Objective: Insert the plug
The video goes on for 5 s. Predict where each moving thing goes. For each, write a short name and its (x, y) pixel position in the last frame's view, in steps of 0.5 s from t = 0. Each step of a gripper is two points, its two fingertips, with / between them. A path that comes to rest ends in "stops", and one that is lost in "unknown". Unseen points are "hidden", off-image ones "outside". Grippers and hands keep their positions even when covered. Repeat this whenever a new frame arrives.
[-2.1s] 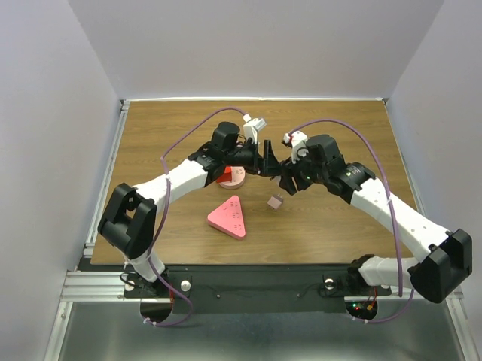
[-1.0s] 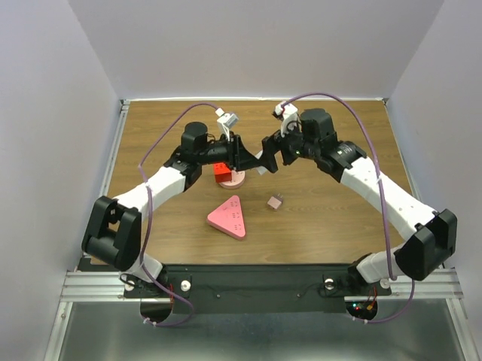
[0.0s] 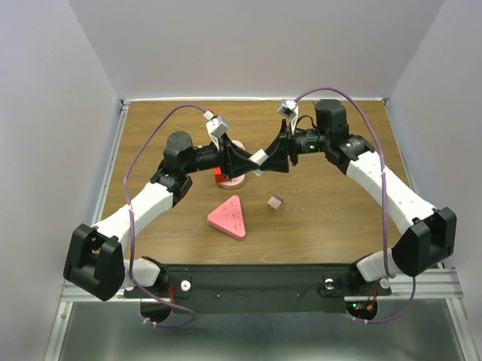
white charger plug: (259, 161) (261, 167) (264, 169) (266, 167) (267, 167) (268, 168) (269, 170) (272, 178) (276, 186) (274, 187) (271, 188)
round pink socket: (232, 178) (232, 178) (232, 178) (232, 178) (232, 178) (232, 177) (240, 178) (251, 183) (257, 190) stops
red cube adapter: (223, 172) (223, 172) (223, 172) (223, 172) (223, 172) (223, 172) (232, 170) (245, 173) (253, 178) stops
coiled pink cord: (233, 151) (233, 151) (233, 151) (233, 151) (233, 151) (233, 151) (247, 154) (265, 161) (276, 168) stops
robot's left gripper: (255, 158)/(258, 164) (255, 159)/(259, 166) (239, 153)/(255, 163) (210, 164)/(233, 164) (207, 168)/(230, 166) (210, 169)/(233, 168) (221, 168)/(237, 170) (245, 175)/(259, 183) (236, 177)/(256, 187) (230, 163)/(251, 171) (228, 160)/(249, 166)
robot's right gripper: (259, 168)/(260, 157) (261, 169)/(261, 162) (263, 169)/(266, 163) (264, 167)/(268, 162) (265, 166)/(270, 161) (266, 168)/(270, 163) (266, 167)/(272, 162) (266, 172)/(272, 167) (270, 184)/(276, 179) (269, 184)/(275, 179) (264, 188)/(270, 182)

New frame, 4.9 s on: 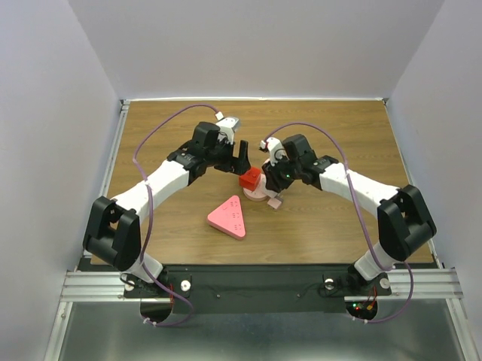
white charger plug: (271, 188) (269, 186) (266, 184) (266, 183) (263, 184) (258, 184) (252, 180) (252, 180) (252, 179) (251, 176) (250, 175)
round pink socket: (257, 190) (257, 190) (257, 190) (257, 190) (253, 189) (249, 186) (242, 181) stops
red cube adapter: (250, 178) (250, 178) (250, 178) (250, 178) (247, 177) (243, 175) (238, 171) stops
robot's left gripper: (230, 160)/(250, 167) (226, 159)/(247, 165) (228, 160)/(248, 166) (228, 160)/(248, 166) (229, 160)/(249, 166) (229, 161)/(249, 167) (225, 162)/(245, 165) (223, 158)/(240, 159) stops
robot's right gripper: (265, 188)/(270, 182) (263, 186)/(269, 180) (262, 184)/(267, 178) (262, 184)/(267, 177) (261, 182)/(266, 176) (260, 188)/(266, 182) (254, 182)/(260, 177) (255, 183)/(260, 177) (254, 180)/(260, 174) (252, 176)/(257, 171) (250, 176)/(255, 171)

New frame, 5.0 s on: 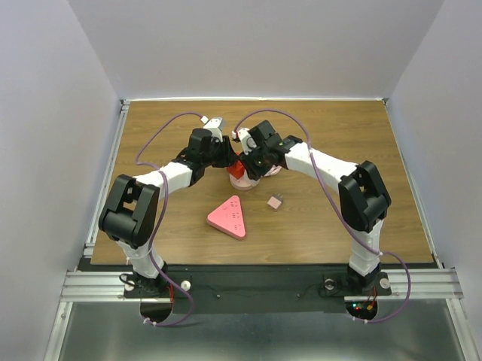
white charger plug: (250, 175) (249, 174) (249, 175) (249, 175) hidden (270, 159) stops
round pink socket: (243, 179) (243, 179) (243, 179) (243, 178) (242, 172) (258, 160) (264, 156) stops
red cube adapter: (236, 168) (236, 168) (236, 168) (236, 167) (238, 157) (255, 146) (262, 142) stops
coiled pink cord: (269, 166) (269, 166) (268, 166) (267, 166) (268, 164) (284, 157) (291, 155) stops
robot's left gripper: (230, 158)/(238, 158) (231, 158)/(238, 158) (231, 158)/(238, 158) (230, 158)/(239, 158) (218, 162)/(239, 162) (206, 152)/(228, 151) (204, 158)/(227, 157) (234, 169)/(256, 176) (263, 188)/(282, 201) (263, 193)/(281, 207) (268, 192)/(285, 206)
robot's right gripper: (250, 176)/(255, 171) (246, 176)/(252, 170) (247, 178)/(252, 172) (246, 179)/(252, 173) (247, 171)/(254, 167) (266, 155)/(274, 152) (267, 160)/(282, 154) (284, 141)/(310, 138) (302, 152)/(328, 153) (307, 152)/(333, 155) (309, 155)/(335, 157)

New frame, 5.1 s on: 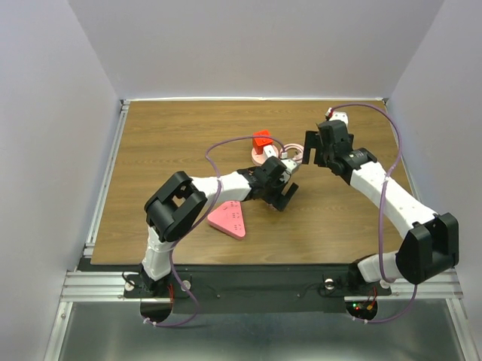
small pink plug: hidden (275, 202) (273, 177) (274, 151) hidden (272, 146) (271, 146) hidden hidden (280, 143) (259, 173)
robot's left gripper: (268, 192)/(285, 206) (276, 196)/(285, 202) (262, 155)/(272, 155) (270, 149)/(277, 144) (269, 149)/(274, 142) (269, 145)/(274, 137) (270, 145)/(273, 137) (271, 145)/(274, 137) (270, 148)/(273, 140) (242, 156)/(251, 142) (204, 178)/(221, 167)
robot's right gripper: (309, 155)/(336, 157) (314, 151)/(341, 154) (313, 140)/(337, 144) (271, 145)/(292, 143) (263, 146)/(285, 143) (267, 151)/(289, 148) (264, 153)/(286, 149) (265, 148)/(279, 145) (267, 149)/(275, 147) (279, 146)/(287, 144) (252, 185)/(258, 182)

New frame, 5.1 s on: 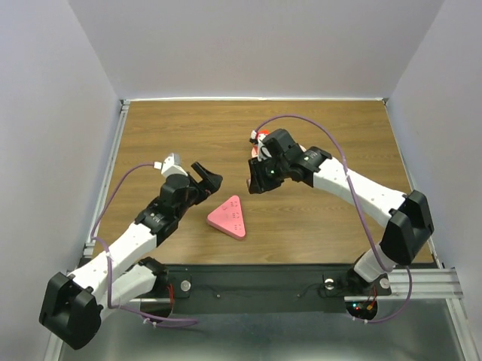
small pink plug: (251, 183) (243, 185) (242, 186) (245, 192) (256, 200) (264, 206) (263, 206) stops
pink triangular power strip: (230, 217) (230, 217) (235, 217) (244, 218) (247, 219) stops
robot's left gripper: (202, 187)/(220, 176) (204, 211)/(222, 201) (211, 220)/(221, 215) (221, 218)/(229, 214) (227, 219)/(234, 215) stops
robot's right gripper: (249, 192)/(255, 189) (240, 194)/(246, 191) (240, 194)/(246, 192) (243, 199)/(249, 197) (251, 212)/(258, 210) (258, 211)/(264, 210) (255, 209)/(262, 209) stops

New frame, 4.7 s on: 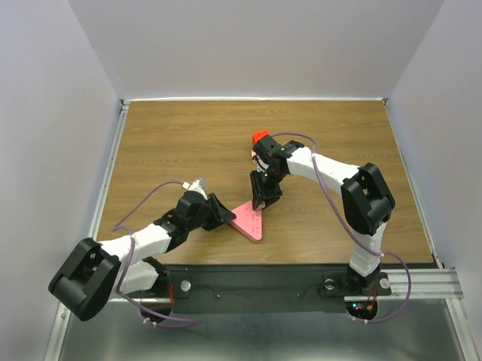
small pink plug: (261, 205) (259, 204) (258, 203) (258, 203) (258, 203) (257, 202) (256, 202) (257, 200) (257, 199) (257, 197) (257, 196)
robot's left gripper: (227, 219)/(234, 215) (227, 219)/(234, 215) (226, 219)/(234, 215) (226, 218)/(234, 214) (226, 218)/(234, 214) (226, 218)/(234, 214) (226, 217)/(234, 214) (228, 215)/(236, 213) (228, 215)/(236, 212) (228, 212)/(236, 210) (225, 202)/(233, 199)
robot's right gripper: (254, 209)/(261, 209) (254, 207)/(261, 207) (253, 207)/(261, 207) (253, 206)/(260, 206) (252, 206)/(259, 207) (251, 206)/(258, 207) (250, 207)/(258, 207) (251, 206)/(259, 206) (251, 205)/(259, 205) (240, 193)/(255, 192) (251, 164)/(276, 164)

